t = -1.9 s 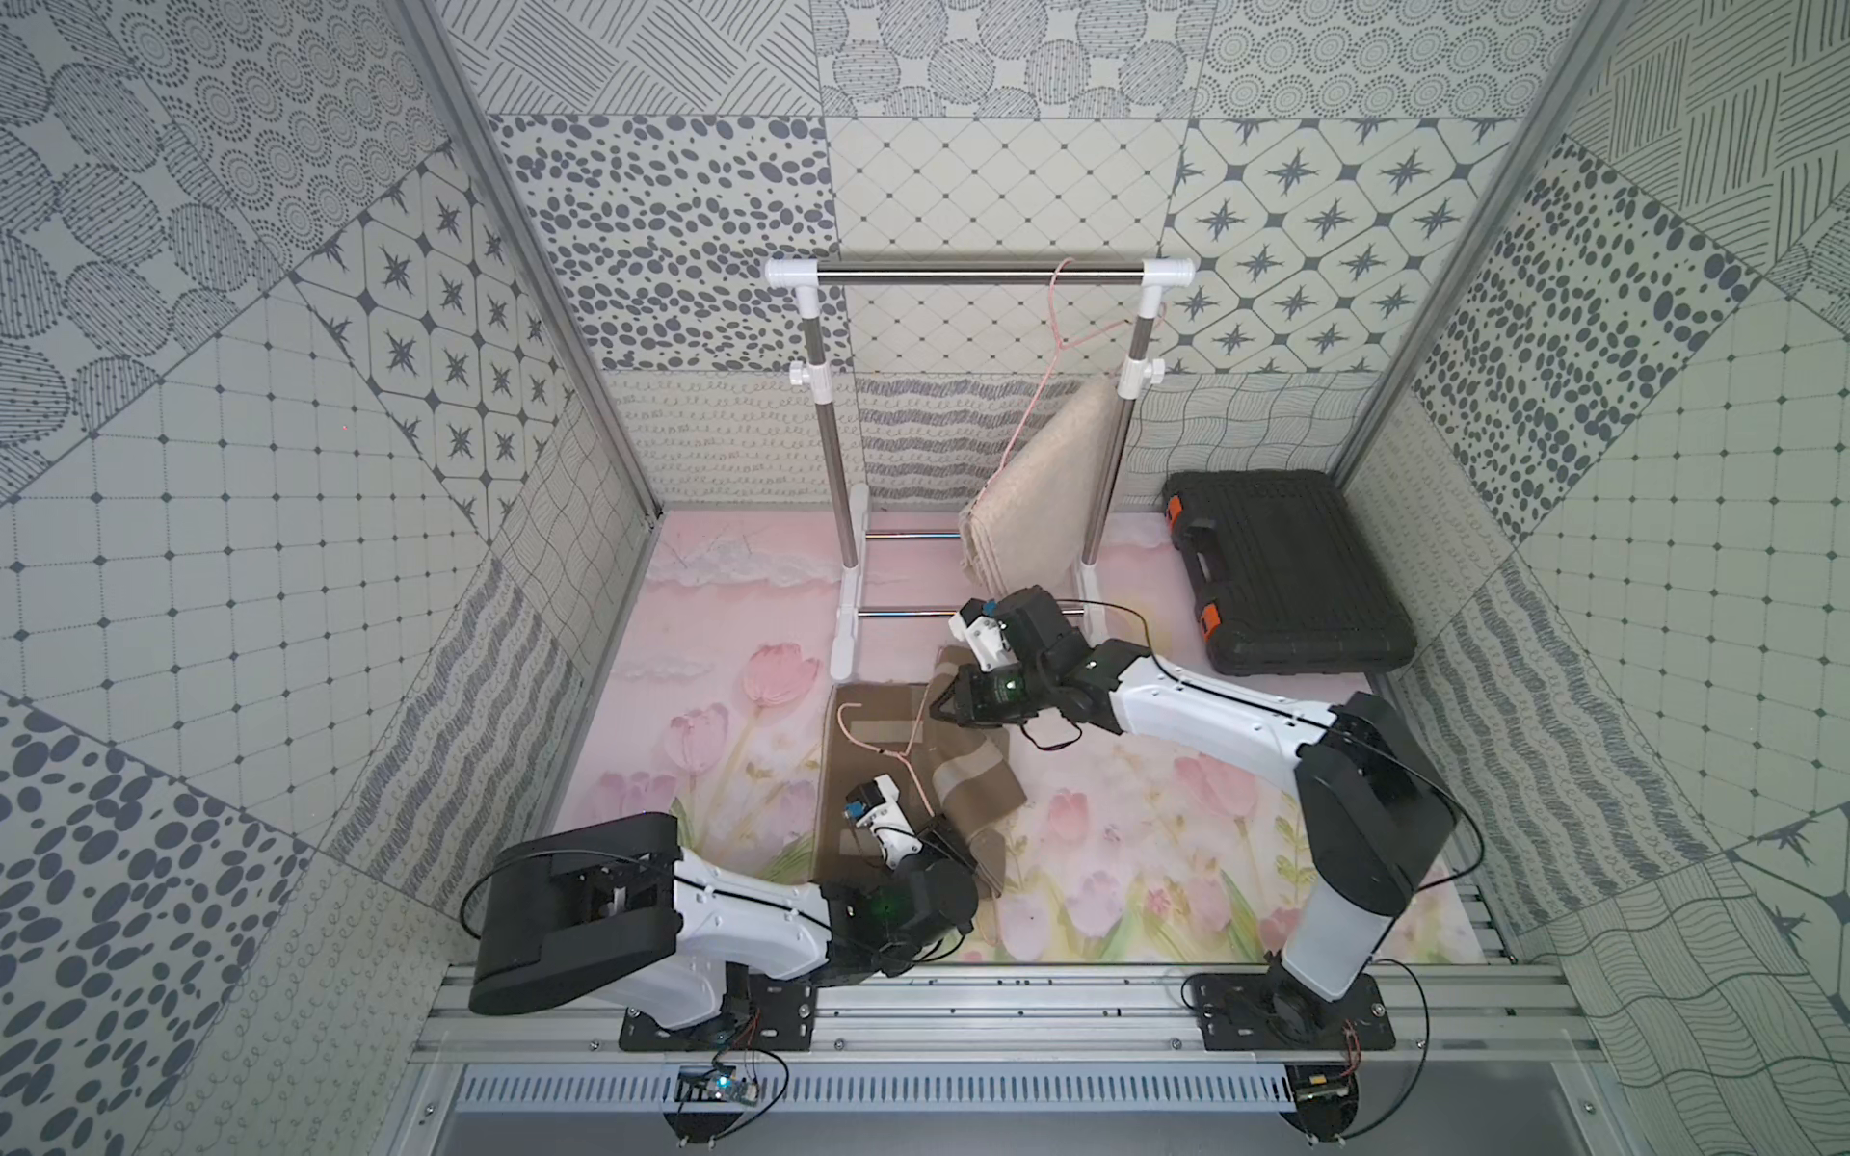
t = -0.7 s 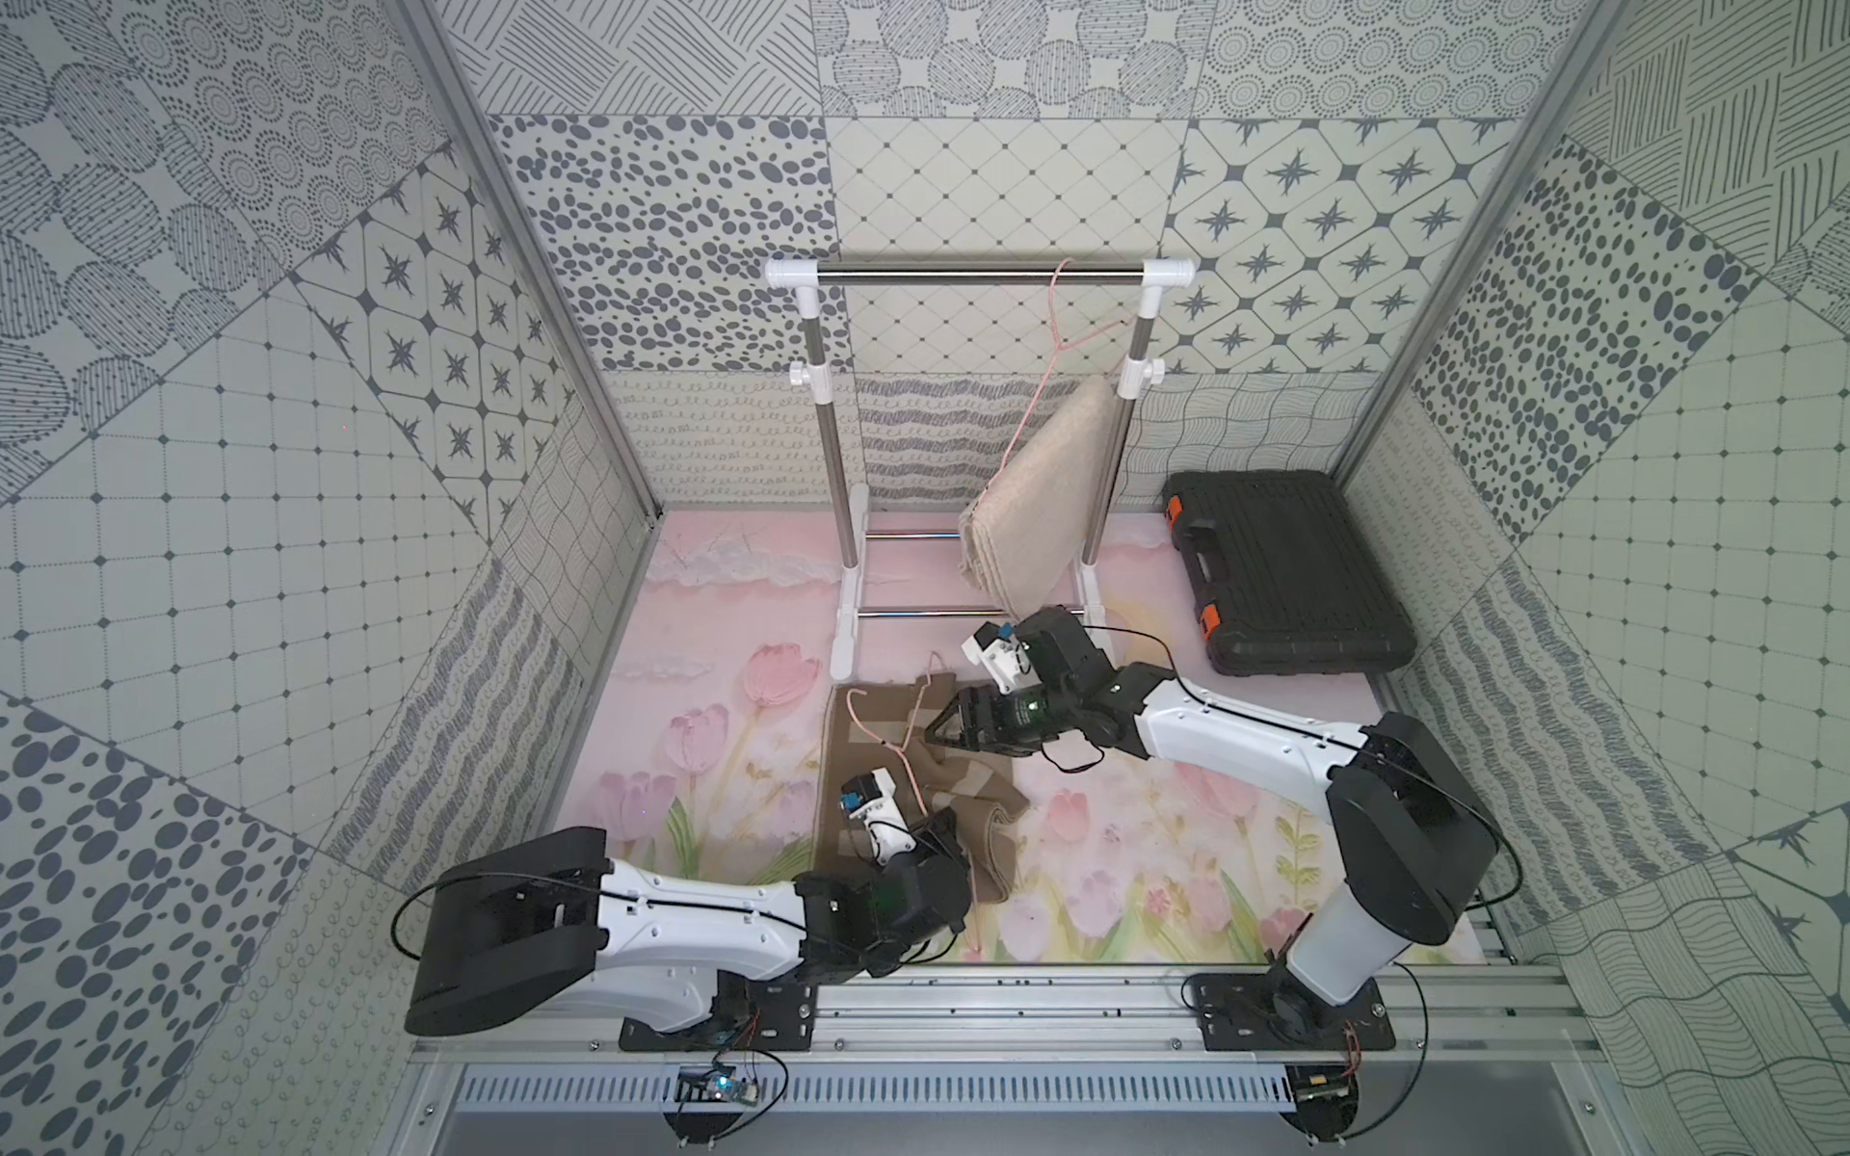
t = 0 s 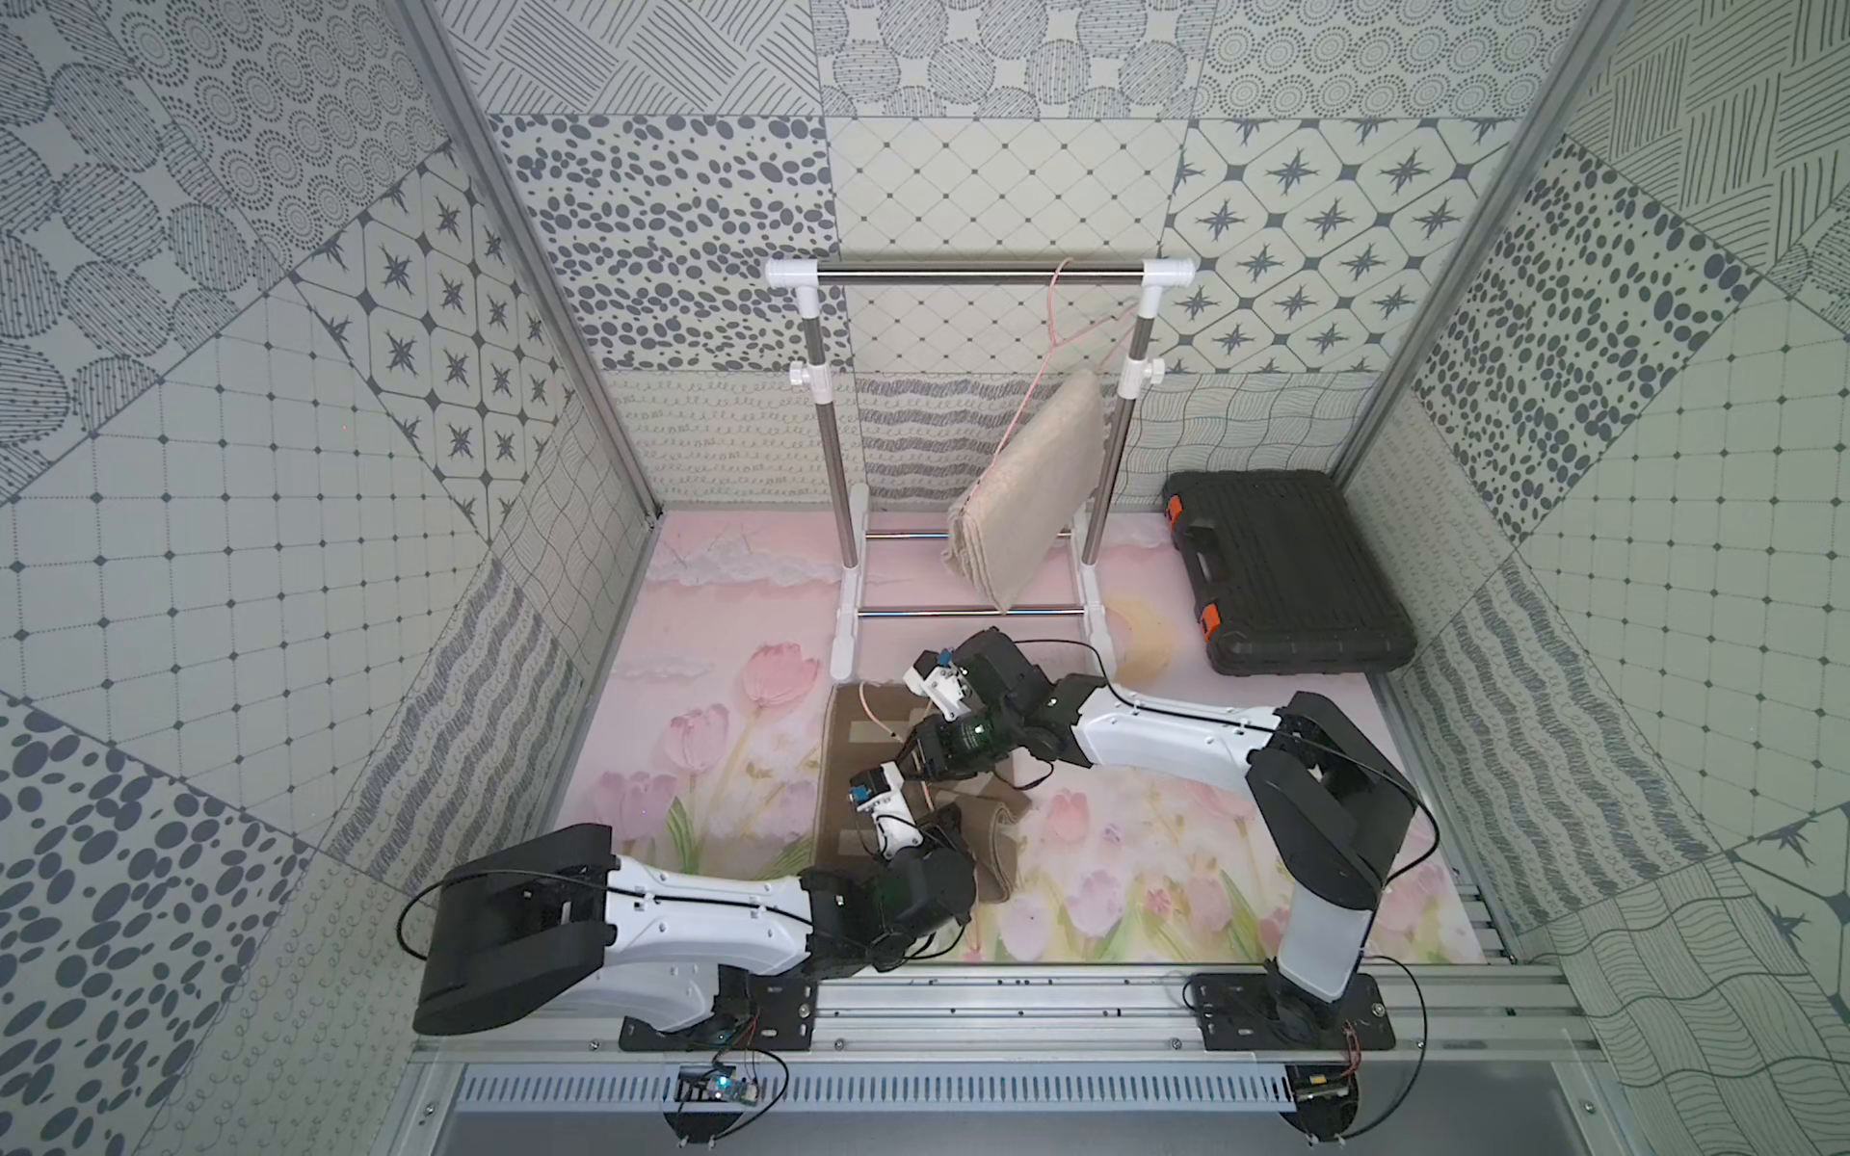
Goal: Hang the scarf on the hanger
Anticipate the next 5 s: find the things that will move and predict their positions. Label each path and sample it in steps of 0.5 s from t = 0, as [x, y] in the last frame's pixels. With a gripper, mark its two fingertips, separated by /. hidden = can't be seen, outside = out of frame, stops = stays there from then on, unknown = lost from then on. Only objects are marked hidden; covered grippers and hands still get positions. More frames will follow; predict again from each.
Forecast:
pink hanger: [922, 766] [943, 761] [966, 766] [978, 761] [985, 760] [997, 771] stops
robot's left gripper: [957, 802]/[958, 802] [937, 786]/[971, 772] [886, 775]/[921, 748] [920, 783]/[957, 749] [935, 769]/[955, 751] [909, 753]/[909, 753] [879, 747]/[879, 746] [854, 747]/[854, 746] [791, 765]/[810, 747] [796, 795]/[822, 769] [807, 835]/[814, 829]
robot's right gripper: [892, 770]/[907, 769] [922, 745]/[924, 745] [937, 738]/[938, 738] [947, 728]/[948, 728] [951, 724]/[953, 724] [968, 730]/[969, 731] [997, 771]/[998, 771] [1015, 753]/[1017, 754] [993, 755]/[995, 755] stops

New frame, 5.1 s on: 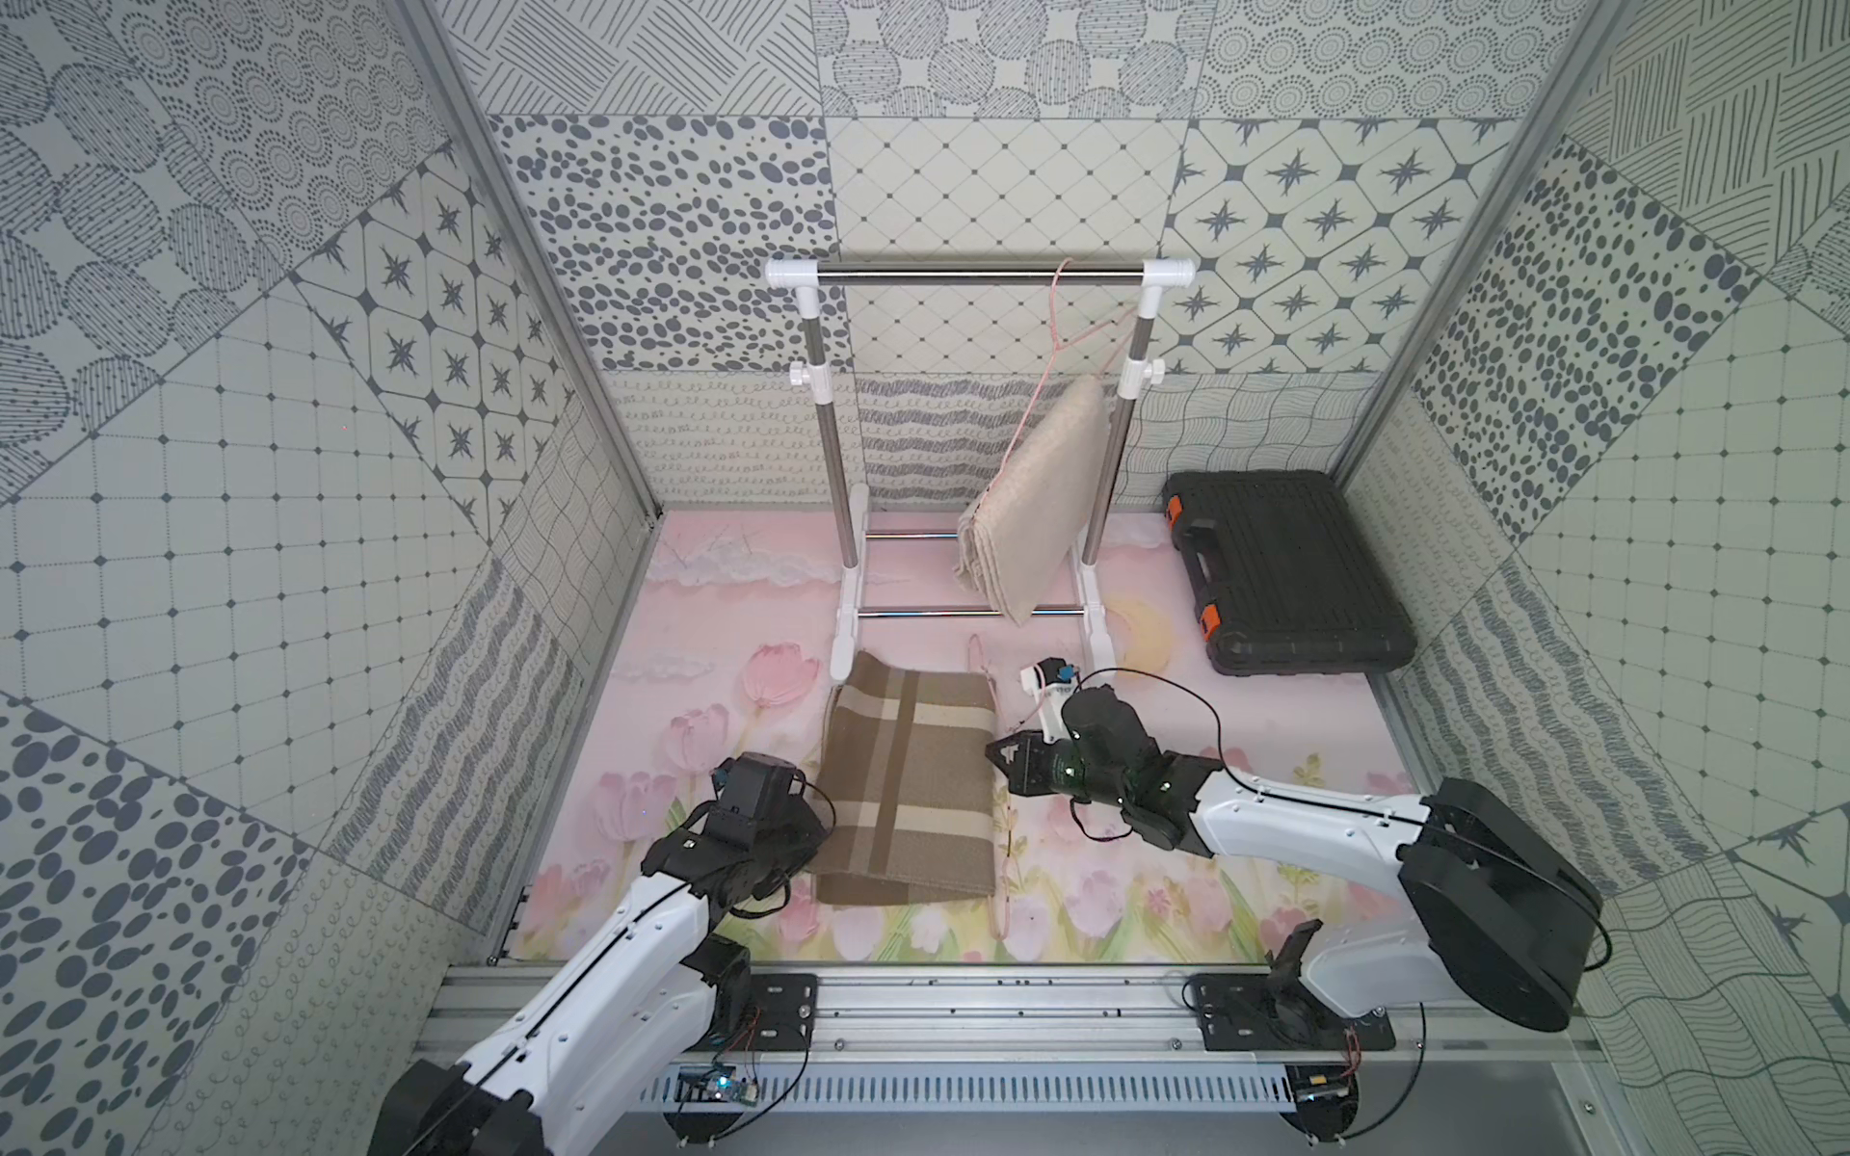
brown plaid scarf: [902, 780] [902, 783] [890, 798] [891, 797] [893, 792] [897, 774] [908, 754] [908, 755] [915, 755] [932, 743] [927, 719]
pink hanger: [1006, 780] [997, 777] [986, 775] [988, 773] [986, 764] [957, 732] [926, 672] [924, 666] [923, 662] [932, 649] [922, 623]
robot's left gripper: [810, 834]/[811, 834] [803, 841]/[803, 840] [775, 896]/[807, 856] [810, 844]/[835, 823] [871, 778]/[911, 753] [924, 754]/[965, 742] [905, 733]/[952, 724] [923, 743]/[962, 740] [954, 717]/[967, 717] [952, 695]/[954, 695] [924, 676]/[926, 676]
robot's right gripper: [986, 752]/[987, 752] [976, 753]/[977, 753] [969, 749]/[970, 749] [973, 757]/[974, 757] [975, 736]/[976, 736] [940, 694]/[941, 694] [908, 644]/[910, 644] [911, 634]/[912, 634] [911, 638]/[912, 638] [921, 609]/[944, 609] [1006, 571]/[1043, 569]

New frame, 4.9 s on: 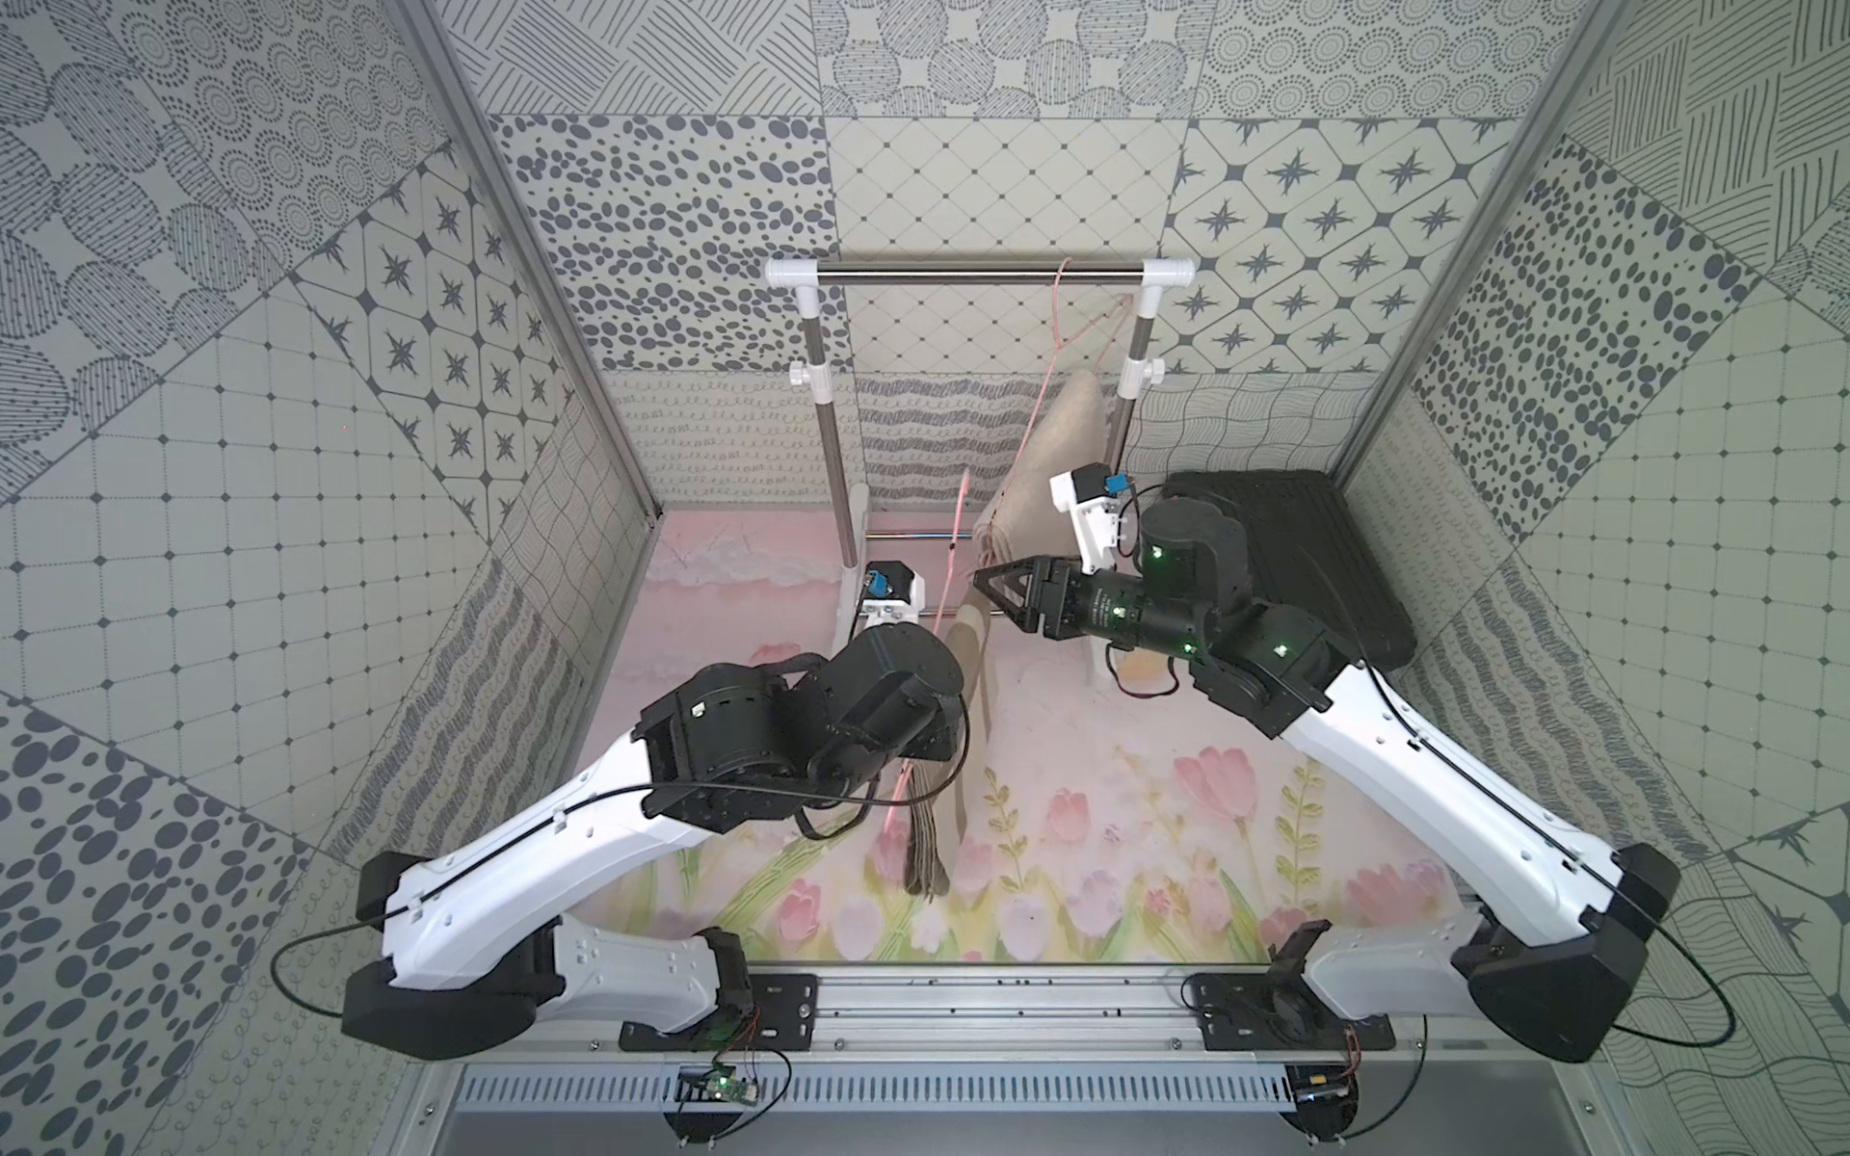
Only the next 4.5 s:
brown plaid scarf: [942, 734] [884, 676] [925, 603] [917, 488] [914, 474] [928, 474] [912, 476] [922, 477] [931, 497] [915, 478]
pink hanger: [934, 630] [890, 604] [909, 487] [919, 374] [908, 375] [911, 387] [897, 393] [887, 393] stops
robot's left gripper: [937, 684]/[939, 684] [891, 657]/[892, 658] [898, 547]/[899, 547] [904, 430]/[906, 430] [893, 424]/[894, 424] [885, 449]/[924, 448] [819, 533]/[896, 525] [755, 696]/[828, 691] [738, 715]/[805, 705] [757, 679]/[822, 674]
robot's right gripper: [978, 577]/[1006, 577] [1077, 556]/[1113, 558] [1077, 566]/[1112, 568] [1104, 554]/[1139, 559] [1106, 542]/[1141, 549] [1098, 542]/[1139, 551] [1125, 551]/[1194, 561] [1202, 642]/[1275, 655] [1227, 670]/[1293, 690] [1191, 649]/[1256, 656]

